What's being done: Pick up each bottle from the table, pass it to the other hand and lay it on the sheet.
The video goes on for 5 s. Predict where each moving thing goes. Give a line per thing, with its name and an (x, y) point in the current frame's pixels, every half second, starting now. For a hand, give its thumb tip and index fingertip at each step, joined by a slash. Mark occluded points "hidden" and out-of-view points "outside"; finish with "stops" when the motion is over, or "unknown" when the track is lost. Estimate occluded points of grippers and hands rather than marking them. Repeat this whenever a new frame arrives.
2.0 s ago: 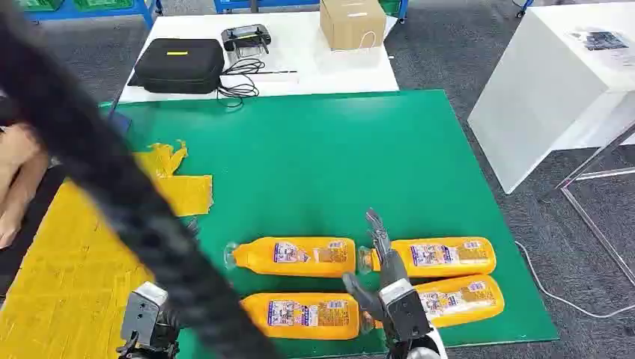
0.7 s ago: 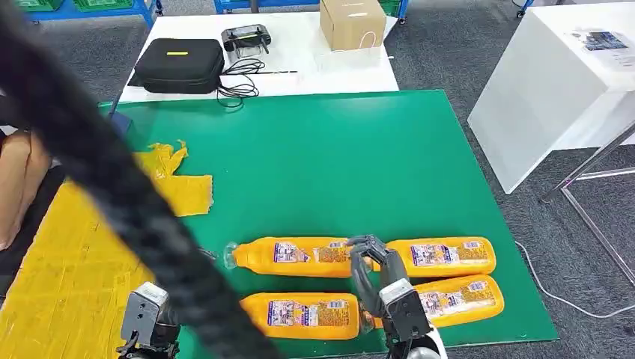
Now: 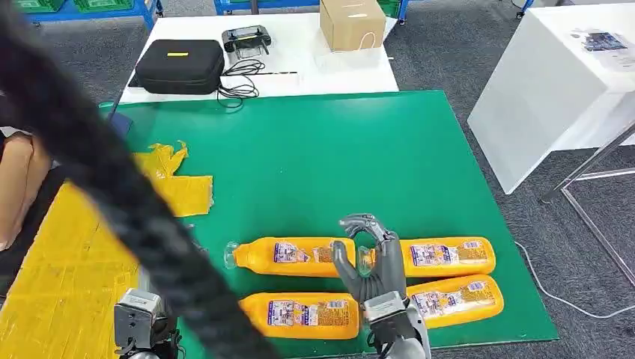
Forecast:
orange detergent bottle: (431, 257) (431, 257) (431, 257) (431, 257) (430, 256) (430, 256) (430, 255) (429, 253) (430, 252) (438, 240) (444, 230)
orange detergent bottle: (437, 304) (437, 304) (437, 304) (437, 304) (438, 311) (440, 319) (443, 327) stops
left robot hand: (203, 251)/(192, 227) (208, 285)/(171, 226) (210, 285)/(171, 224) (212, 283)/(174, 222) (216, 282)/(179, 219) (220, 280)/(184, 217) (224, 279)/(189, 214) (227, 277)/(192, 216) stops
right robot hand: (337, 243)/(340, 222) (349, 276)/(370, 207) (406, 271)/(425, 206) (432, 275)/(440, 215) (436, 277)/(438, 221) (436, 277)/(434, 225) (437, 278)/(431, 230) (437, 276)/(428, 231) (439, 272)/(431, 231) (441, 262)/(439, 222) (443, 253)/(447, 214)

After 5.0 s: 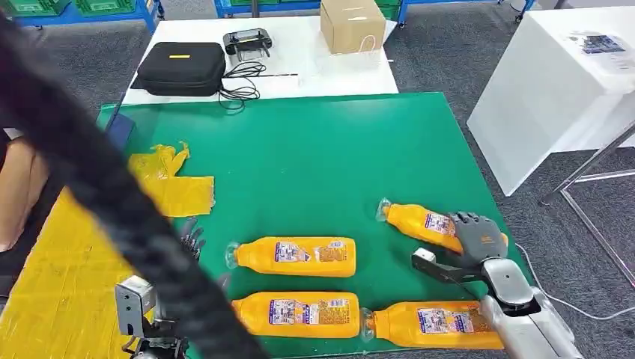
orange detergent bottle: (444, 230) (439, 190) (418, 183) (327, 196) (284, 218) (263, 231) (255, 234) (242, 231) (234, 227) (208, 220) (176, 212)
left robot hand: (226, 277)/(193, 217) (227, 278)/(195, 218) (230, 276)/(198, 215) (243, 267)/(215, 200) (254, 263)/(221, 196) (258, 260)/(223, 195) (258, 260)/(224, 194) (260, 260)/(238, 185) (256, 254)/(241, 197) (229, 243)/(220, 193) (197, 230)/(194, 185)
right robot hand: (443, 253)/(447, 214) (439, 220)/(460, 183) (413, 214)/(442, 179) (321, 232)/(350, 195) (287, 256)/(306, 211) (270, 270)/(285, 222) (263, 271)/(275, 224) (258, 275)/(264, 221) (251, 271)/(258, 218) (267, 261)/(285, 202) (290, 251)/(321, 184)

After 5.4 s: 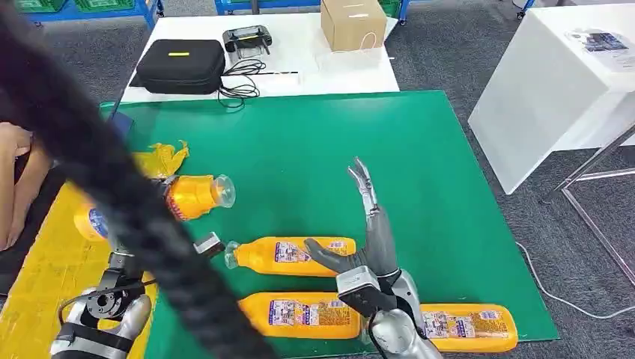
orange detergent bottle: (151, 206) (144, 216) (136, 226) (135, 227) (135, 226) (135, 226) (135, 226) (139, 213) (157, 151) (166, 110) (171, 87)
orange detergent bottle: (443, 327) (443, 327) (443, 327) (443, 327) (443, 327) (443, 327) (443, 327) (443, 327) (444, 326) (449, 322) (449, 312)
left robot hand: (171, 220)/(173, 178) (161, 231)/(161, 190) (151, 242)/(149, 202) (149, 244)/(144, 202) (153, 253)/(112, 195) (152, 252)/(84, 192) (139, 246)/(65, 191) (122, 236)/(41, 196) (123, 237)/(40, 200) (125, 240)/(42, 203) (126, 243)/(45, 206)
right robot hand: (308, 242)/(349, 169) (308, 240)/(350, 164) (308, 237)/(350, 160) (305, 239)/(347, 160) (316, 283)/(322, 210) (357, 324)/(341, 257) (376, 338)/(357, 281) (400, 349)/(378, 295) (424, 350)/(401, 291) (434, 349)/(414, 286) (441, 341)/(425, 275)
human hand on the right: (20, 149)/(32, 141) outside outside outside (16, 134)/(28, 134) (15, 132)/(26, 133) (13, 123)/(20, 130) (90, 202)/(108, 195) (138, 167)/(146, 146) (158, 137)/(170, 119) (104, 135)/(115, 123)

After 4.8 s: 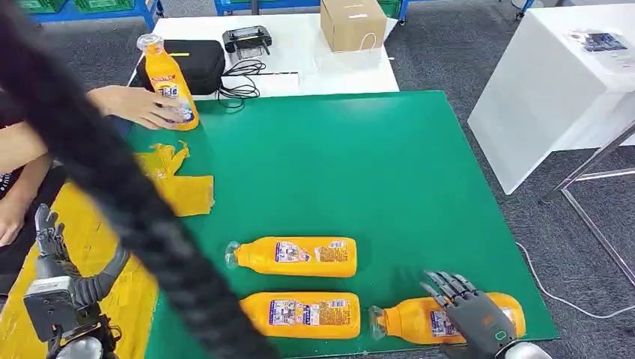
orange detergent bottle: (451, 319) (447, 304) (443, 288) (446, 279) (441, 268) (433, 257) (457, 217) (431, 200) (336, 200) (304, 209) (277, 214)
left robot hand: (126, 242)/(44, 204) (127, 245)/(47, 207) (127, 247)/(48, 210) (128, 248)/(48, 210) (127, 248)/(47, 211) (126, 248)/(45, 212) (132, 253)/(54, 210) (168, 255)/(110, 194) (221, 248)/(181, 183) (236, 249)/(199, 184) (244, 253)/(208, 184)
right robot hand: (440, 348)/(421, 284) (443, 333)/(429, 264) (445, 315)/(438, 251) (450, 303)/(448, 252) (449, 293)/(450, 246) (447, 283)/(449, 238) (441, 239)/(468, 205) (395, 219)/(429, 193) (308, 227)/(346, 197) (285, 239)/(319, 207) (265, 247)/(295, 208)
human hand on the right: (169, 121)/(183, 104) (29, 152)/(38, 144) outside outside outside outside outside outside outside outside outside

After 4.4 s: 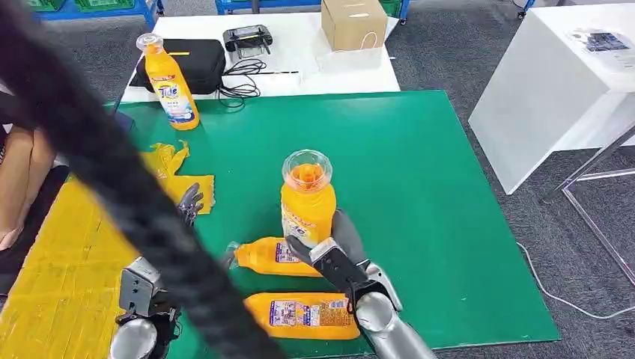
orange detergent bottle: (308, 208) (281, 214) (254, 219) (233, 231) (240, 234) (243, 232) (199, 213) (114, 197) (76, 221) (96, 244) (107, 246)
left robot hand: (235, 248)/(197, 183) (243, 252)/(207, 184) (251, 257)/(216, 184) (254, 259)/(234, 176) (255, 257)/(234, 171) (258, 252)/(249, 201) (223, 228)/(213, 182) (156, 211)/(145, 167) (124, 237)/(117, 191) (137, 256)/(131, 212) (146, 254)/(132, 205)
right robot hand: (288, 238)/(322, 206) (267, 246)/(298, 208) (247, 254)/(274, 210) (236, 265)/(254, 219) (241, 268)/(260, 224) (243, 267)/(264, 223) (256, 256)/(275, 198) (275, 243)/(290, 167) (277, 241)/(287, 166) (275, 242)/(278, 167) (280, 257)/(274, 187)

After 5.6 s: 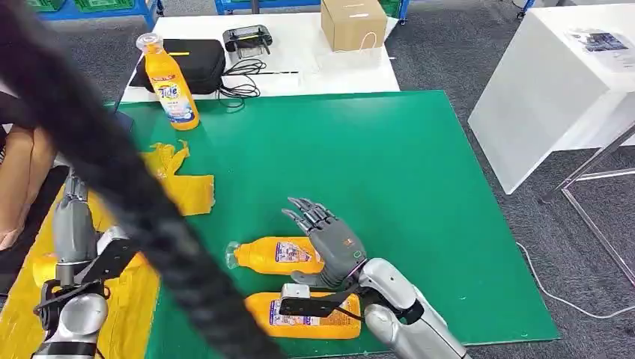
orange detergent bottle: (105, 263) (105, 271) (105, 274) (109, 241) (141, 106) (163, 112) stops
orange detergent bottle: (294, 256) (294, 254) (294, 251) (296, 245) (300, 237) (297, 223) (294, 203) (272, 204) (241, 220) (234, 225) (233, 227)
left robot hand: (144, 233)/(79, 167) (152, 227)/(92, 165) (159, 228)/(104, 169) (158, 228)/(104, 169) (157, 228)/(105, 169) (166, 228)/(117, 167) (201, 230)/(168, 161) (230, 233)/(211, 159) (242, 236)/(230, 160) (246, 238)/(236, 169) (249, 239)/(247, 184)
right robot hand: (292, 275)/(283, 210) (294, 277)/(284, 221) (296, 275)/(286, 224) (298, 269)/(289, 219) (301, 263)/(292, 218) (296, 250)/(292, 203) (292, 233)/(301, 185) (272, 238)/(284, 187) (246, 255)/(252, 202) (238, 260)/(244, 207) (236, 261)/(245, 207)
human hand on the right: outside outside (24, 163)/(30, 176) (76, 233)/(89, 250) (128, 126)/(169, 122) (146, 128)/(187, 130) (142, 133)/(174, 138) outside outside outside outside

